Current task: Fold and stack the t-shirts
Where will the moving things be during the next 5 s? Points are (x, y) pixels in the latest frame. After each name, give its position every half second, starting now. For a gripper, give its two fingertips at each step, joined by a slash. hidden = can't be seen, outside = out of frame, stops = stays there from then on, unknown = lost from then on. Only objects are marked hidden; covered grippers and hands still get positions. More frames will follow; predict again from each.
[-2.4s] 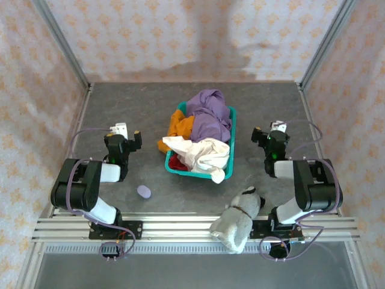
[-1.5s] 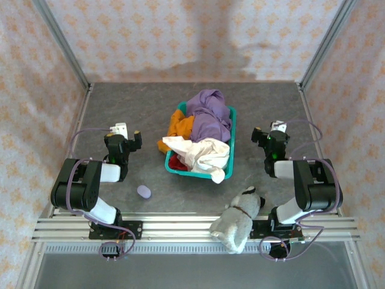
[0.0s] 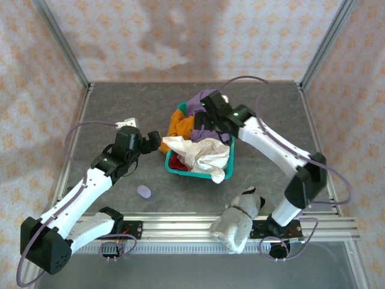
white t-shirt: (202, 155) (219, 150) (235, 144) (246, 141) (249, 140) (258, 137) (276, 130) (281, 129) (285, 132) (288, 132) (291, 131)
teal laundry basket: (202, 141) (217, 136) (233, 131) (245, 128) (249, 126) (259, 124) (278, 118) (283, 117) (287, 119) stops
purple t-shirt: (210, 116) (226, 111) (241, 106) (253, 104) (258, 103) (264, 100) (280, 95) (284, 94) (285, 97) stops
orange t-shirt: (177, 130) (193, 125) (208, 119) (220, 115) (225, 114) (232, 113) (249, 108) (253, 108) (255, 111) (258, 113) (259, 114)
red t-shirt: (179, 163) (194, 156) (210, 149) (221, 144) (225, 142) (236, 140) (258, 133) (263, 132) (268, 136) (274, 138) (277, 138)
robot's left gripper: (134, 140)/(155, 135) (136, 153)/(156, 145) (138, 157)/(159, 149) (143, 150)/(163, 142) (143, 152)/(163, 145) (143, 149)/(164, 142) (152, 144)/(174, 138) (158, 145)/(179, 140) (159, 146)/(180, 141) (159, 145)/(181, 141) (168, 141)/(190, 136)
robot's right gripper: (201, 122)/(224, 124) (194, 140)/(215, 139) (223, 132)/(243, 134) (240, 125)/(261, 128) (231, 139)/(252, 146) (249, 138)/(268, 148) (272, 128)/(291, 136) (265, 128)/(284, 138) (280, 136)/(300, 145) (289, 133)/(311, 140) (280, 118)/(302, 127)

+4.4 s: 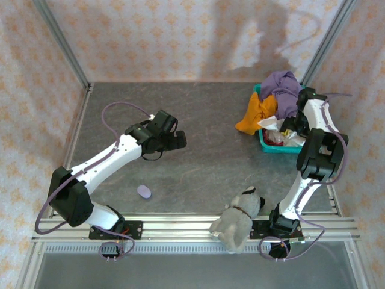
white t-shirt: (288, 132) (291, 131) (291, 131) (291, 130) (291, 128) (291, 123) (291, 117) (288, 116) (286, 116) (283, 116) (249, 108)
robot's left gripper: (159, 145)/(181, 141) (163, 142)/(185, 137) (179, 141)/(201, 138) (180, 141)/(202, 138) (180, 141)/(202, 138) (184, 143)/(205, 140) (223, 134)/(246, 140) (265, 115)/(285, 126) (264, 97)/(283, 104) (271, 103)/(273, 103) (265, 76)/(267, 77)
robot's right gripper: (287, 135)/(309, 142) (284, 123)/(305, 131) (273, 121)/(290, 130) (272, 121)/(277, 125) (272, 120)/(274, 121) (279, 111)/(280, 111) (289, 81)/(289, 81) (289, 72)/(289, 72) (285, 74)/(285, 74) (285, 74)/(288, 82) (288, 84)/(297, 98)

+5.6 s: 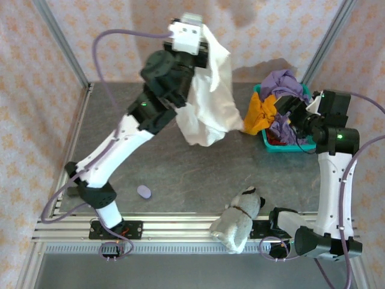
white t-shirt: (208, 98) (181, 125) (183, 140) (172, 131) (151, 151) (150, 149) (149, 140) (161, 127) (171, 124) (172, 131) (171, 139)
robot's left gripper: (192, 22)/(195, 22) (157, 76)/(159, 76) (217, 111)/(218, 111) (149, 97)/(150, 97) (119, 131)/(120, 131) (119, 131)/(120, 131) (115, 120)/(116, 120) (100, 87)/(101, 86) (115, 98)/(116, 98) (121, 89)/(122, 89) (127, 126)/(140, 122)
robot's right gripper: (277, 105)/(288, 120) (245, 121)/(257, 133) (252, 120)/(264, 134) (218, 132)/(230, 143) (184, 138)/(195, 146) (179, 137)/(184, 142) (188, 130)/(188, 130) (226, 102)/(226, 102) (233, 106)/(233, 106) (238, 104)/(238, 104) (223, 137)/(223, 137)

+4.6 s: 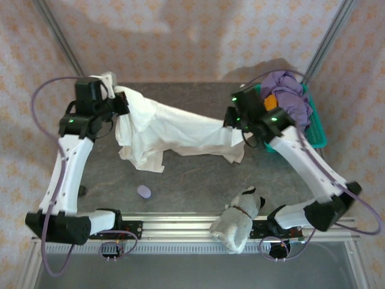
white t-shirt: (172, 132) (171, 140) (170, 146) (170, 146) (170, 146) (170, 146) (166, 142) (174, 153) (175, 153) (175, 153) (172, 148)
robot's left gripper: (128, 98)/(129, 98) (122, 124)/(136, 121) (146, 121)/(159, 121) (167, 124)/(176, 126) (167, 129)/(174, 131) (167, 128)/(167, 128) (122, 96)/(122, 96) (118, 130)/(118, 130) (120, 132)/(120, 132) (118, 130)/(118, 130) (104, 115)/(104, 115)
robot's right gripper: (232, 116)/(232, 116) (222, 138)/(222, 138) (222, 147)/(223, 147) (222, 148)/(223, 148) (222, 148)/(222, 148) (222, 148)/(222, 148) (218, 158)/(218, 158) (214, 173)/(225, 173) (224, 152)/(234, 154) (221, 149)/(228, 149) (228, 138)/(228, 138)

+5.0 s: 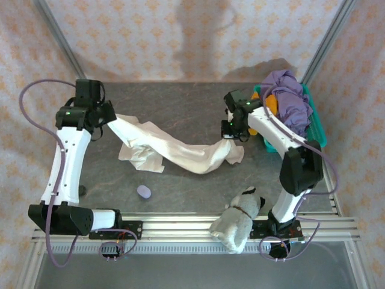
white t-shirt: (172, 148) (169, 136) (171, 146) (174, 156) (178, 150) (179, 143) (179, 143) (179, 143) (169, 139) (152, 128) (156, 117)
robot's left gripper: (104, 114)/(104, 114) (81, 102)/(81, 102) (97, 135)/(97, 135) (101, 135)/(101, 135) (103, 131)/(103, 131) (103, 128)/(103, 128) (105, 132)/(105, 132) (105, 133)/(105, 133) (103, 131)/(103, 131) (82, 87)/(82, 87) (50, 54)/(50, 54)
robot's right gripper: (228, 138)/(228, 138) (248, 119)/(248, 119) (230, 161)/(240, 165) (219, 165)/(229, 169) (209, 129)/(219, 132) (222, 133)/(233, 136) (237, 166)/(243, 168) (235, 166)/(239, 167) (237, 159)/(237, 159) (246, 99)/(246, 99) (266, 74)/(266, 74)

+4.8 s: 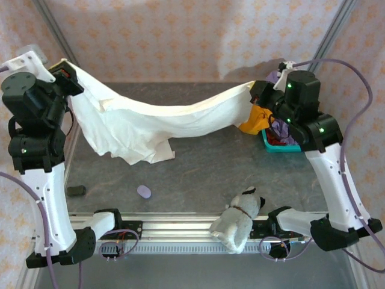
white t-shirt: (151, 119) (163, 114) (147, 114) (136, 115) (128, 106) (124, 127) (138, 133) (155, 135) (173, 136) stops
robot's left gripper: (64, 63)/(64, 63) (27, 46)/(27, 46) outside outside outside outside (27, 10)/(27, 10) (115, 44)/(119, 44) (104, 59)/(126, 58) (82, 125)/(107, 121) (92, 158)/(112, 150)
robot's right gripper: (254, 85)/(254, 85) (281, 57)/(281, 57) (292, 36)/(292, 36) (267, 49)/(267, 49) (234, 60)/(234, 60) (241, 67)/(241, 67) (238, 65)/(238, 65) (239, 76)/(239, 76) (235, 88)/(248, 91) (234, 134)/(247, 138) (239, 166)/(246, 168)

